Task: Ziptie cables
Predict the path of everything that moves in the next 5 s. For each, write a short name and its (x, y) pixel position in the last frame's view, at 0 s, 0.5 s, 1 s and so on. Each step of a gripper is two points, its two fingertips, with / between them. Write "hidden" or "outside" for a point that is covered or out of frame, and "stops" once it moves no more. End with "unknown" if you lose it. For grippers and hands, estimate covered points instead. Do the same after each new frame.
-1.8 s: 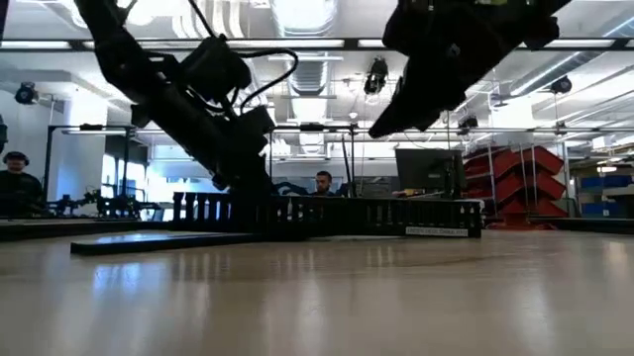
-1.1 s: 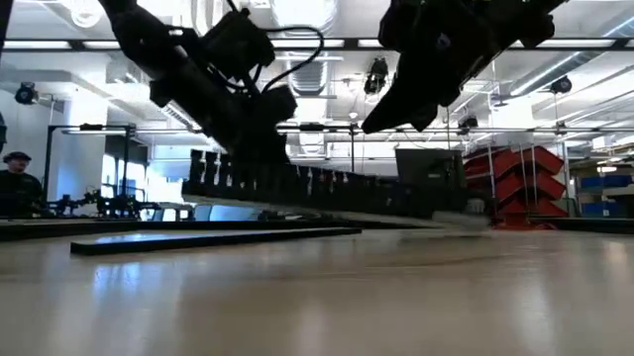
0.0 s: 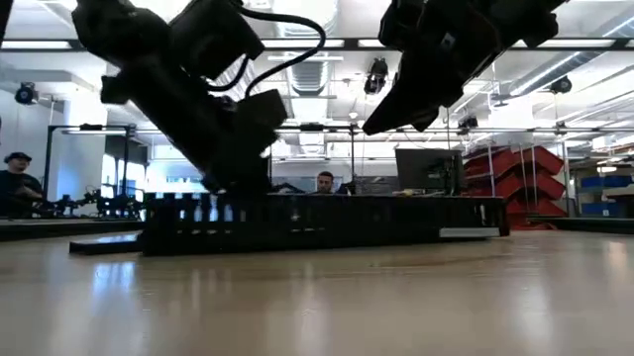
black slotted cable tray: (325, 222) (292, 223) (292, 223) (293, 223) (295, 223) (296, 219) (294, 210) stops
black zip tie: hidden (333, 173) (334, 173) (329, 155) (327, 130) (328, 115) (325, 111) (322, 114) stops
left gripper: (251, 222)/(263, 218) (240, 217)/(256, 209) (242, 217)/(259, 207) (243, 217)/(261, 207) (243, 217)/(261, 206) (242, 212)/(259, 202) (239, 201)/(255, 193) stops
right gripper: (362, 130)/(368, 135) (369, 143)/(375, 149) (340, 174)/(347, 180) (316, 174)/(322, 180) (295, 146)/(301, 153) (282, 122)/(288, 131) (281, 112)/(287, 121) (294, 130)/(300, 137) (312, 154)/(318, 161) (319, 162)/(325, 168) (318, 158)/(325, 165)

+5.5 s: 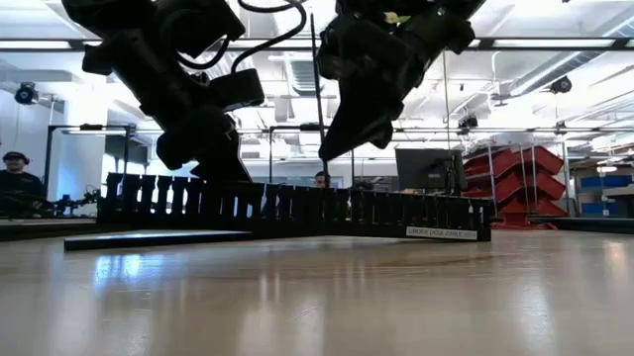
black slotted cable tray: (295, 210) (295, 210) (295, 210) (305, 208) (312, 203) (317, 195) (320, 189) (320, 187) (317, 187) (317, 187) (307, 198)
black zip tie: (320, 114) (324, 111) (326, 107) (326, 133) (325, 155) (327, 165) (336, 164) (343, 164) (348, 166) (353, 155) (365, 135)
left gripper: (240, 200)/(256, 192) (240, 200)/(256, 192) (240, 200)/(256, 192) (247, 197)/(263, 188) (254, 191)/(269, 181) (257, 182)/(272, 173) (260, 174)/(275, 166) (261, 171)/(275, 163) (261, 171)/(275, 163) (261, 171)/(275, 163) (252, 184)/(267, 176)
right gripper: (318, 154)/(325, 162) (315, 117)/(322, 125) (314, 87)/(321, 95) (317, 132)/(324, 139) (320, 165)/(327, 171) (322, 174)/(329, 179) (322, 172)/(329, 177) (323, 175)/(330, 179) (325, 181)/(332, 185) (327, 173)/(334, 178) (332, 150)/(341, 157)

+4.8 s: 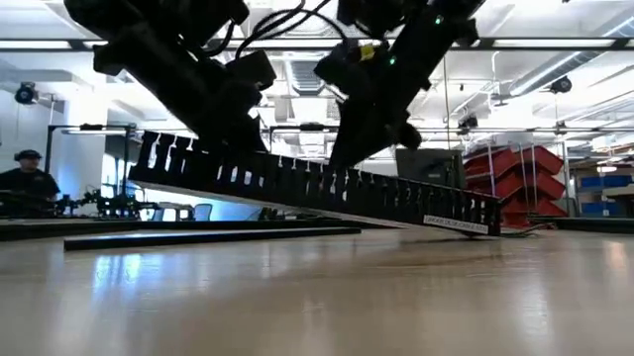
black slotted cable tray: (317, 187) (298, 208) (300, 202) (304, 200) (307, 198) stops
black zip tie: (357, 146) (374, 123) (375, 119) (378, 119) (384, 118) (403, 114) (422, 111) (436, 122) (443, 154) (437, 172) (409, 170)
thin red and black wires: (396, 212) (388, 223) stops
left gripper: (261, 171)/(275, 163) (245, 197)/(259, 188) (249, 192)/(263, 182) (251, 188)/(266, 179) (253, 185)/(268, 176) (254, 183)/(269, 175) (255, 182)/(270, 174) (255, 182)/(270, 174) (255, 184)/(270, 175) stops
right gripper: (328, 167)/(335, 172) (336, 133)/(347, 141) (330, 129)/(345, 139) (328, 129)/(341, 139) (331, 128)/(344, 139) (358, 128)/(373, 134) (385, 128)/(402, 130) (412, 141)/(428, 140) (439, 173)/(451, 173) (448, 189)/(458, 188) (433, 178)/(442, 179)

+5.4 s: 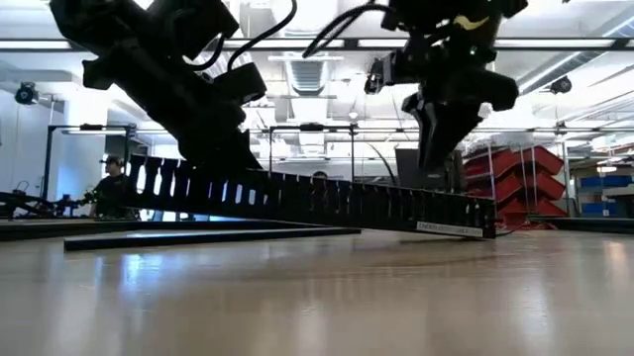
black slotted cable tray: (309, 200) (309, 200) (309, 199) (309, 199) (310, 200) (311, 198) (313, 194) (315, 190) (316, 199) (317, 213) (317, 221)
black zip tie: (387, 168) (381, 161) (382, 155) (391, 152) (396, 147) (382, 138) (364, 127) (345, 116) (342, 117) (342, 121) (343, 125)
left gripper: (253, 188)/(267, 179) (253, 188)/(267, 179) (253, 187)/(267, 179) (253, 187)/(267, 178) (253, 188)/(267, 179) (255, 185)/(270, 176) (257, 181)/(272, 172) (260, 178)/(275, 169) (274, 176)/(286, 168) (290, 176)/(298, 169) (300, 173)/(306, 167)
right gripper: (420, 170)/(429, 172) (400, 177)/(407, 179) (388, 185)/(396, 188) (391, 190)/(400, 194) (396, 188)/(404, 191) (382, 182)/(390, 185) (364, 174)/(371, 178) (345, 167)/(352, 171) (344, 148)/(353, 156) (347, 126)/(358, 138) (345, 110)/(356, 123)

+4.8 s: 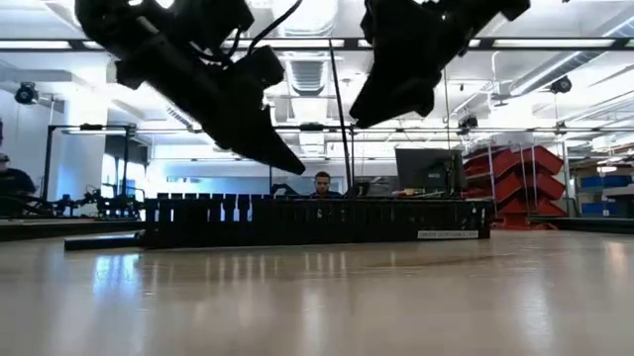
black zip tie: (343, 124) (342, 127) (342, 130) (340, 127) (345, 142) (353, 165) (370, 165) (376, 164) (378, 167) (381, 174) (384, 178)
thin red and black wires: hidden hidden hidden hidden hidden hidden (325, 237) (325, 237) (323, 237) (317, 235) (312, 234)
left gripper: (300, 175)/(306, 169) (300, 169)/(305, 163) (299, 163)/(304, 157) (300, 161)/(305, 155) (300, 164)/(307, 158) (314, 184)/(321, 179) (315, 194)/(322, 189) (297, 206)/(312, 195) (282, 216)/(304, 201) (277, 220)/(297, 208) (272, 223)/(292, 213)
right gripper: (349, 113)/(361, 128) (340, 105)/(350, 116) (331, 97)/(339, 104) (328, 95)/(336, 102) (340, 127)/(347, 135) (337, 171)/(346, 177) (332, 174)/(340, 180) (331, 173)/(339, 179) (337, 178)/(346, 183) (350, 191)/(360, 194) (358, 200)/(369, 202)

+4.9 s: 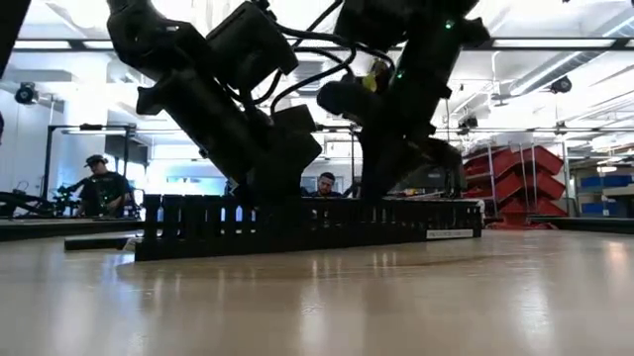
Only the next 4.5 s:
black slotted cable tray: (311, 224) (312, 224) (313, 224) (313, 224) (313, 224) (313, 224) (328, 222) (342, 220) (359, 218) (380, 215)
black zip tie: (384, 179) (383, 175) (382, 172) (377, 162) (386, 164) (357, 168) (357, 166) (357, 164) stops
left gripper: (272, 223)/(292, 213) (272, 223)/(292, 213) (272, 223)/(292, 213) (272, 223)/(292, 213) (272, 223)/(292, 213) (272, 223)/(292, 213) (280, 220)/(301, 208) (288, 217)/(310, 203) (296, 214)/(318, 198) (305, 210)/(327, 195)
right gripper: (361, 201)/(371, 203) (349, 195)/(361, 200) (338, 190)/(351, 197) (327, 173)/(349, 181) (348, 178)/(367, 182) (348, 204)/(362, 204) (357, 203)/(371, 203) (367, 202)/(380, 202) (374, 202)/(388, 203) (378, 202)/(396, 205)

